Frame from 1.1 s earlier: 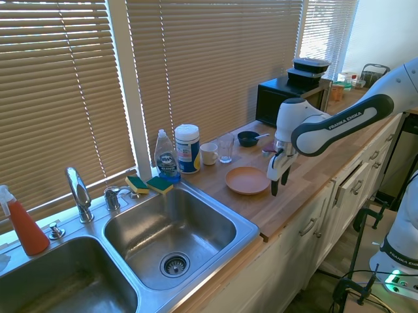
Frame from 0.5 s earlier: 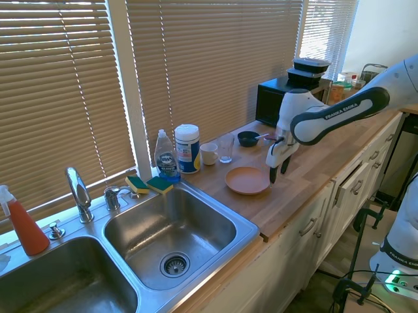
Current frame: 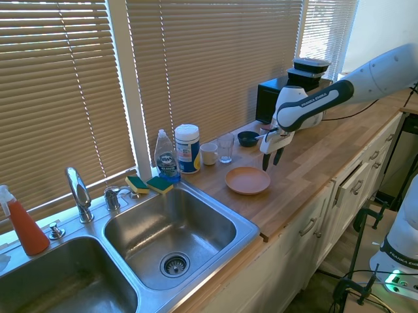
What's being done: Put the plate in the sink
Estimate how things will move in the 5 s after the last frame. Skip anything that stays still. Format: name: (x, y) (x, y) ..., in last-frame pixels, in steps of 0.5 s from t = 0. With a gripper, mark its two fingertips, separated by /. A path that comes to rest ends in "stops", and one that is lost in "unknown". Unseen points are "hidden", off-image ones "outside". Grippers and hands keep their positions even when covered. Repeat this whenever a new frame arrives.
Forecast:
orange plate: (248, 181) (248, 181) (248, 181) (247, 181) (246, 182) (245, 183) (238, 181) (225, 182) (209, 199) (191, 224) (174, 249)
gripper: (274, 166)/(265, 172) (261, 170)/(253, 174) (258, 174)/(251, 178) (257, 176)/(250, 179) (256, 177)/(252, 179) (252, 178)/(252, 178) (247, 175)/(247, 175) (231, 174)/(231, 174) (213, 186)/(213, 186) (188, 214)/(188, 214) (178, 236)/(178, 236)

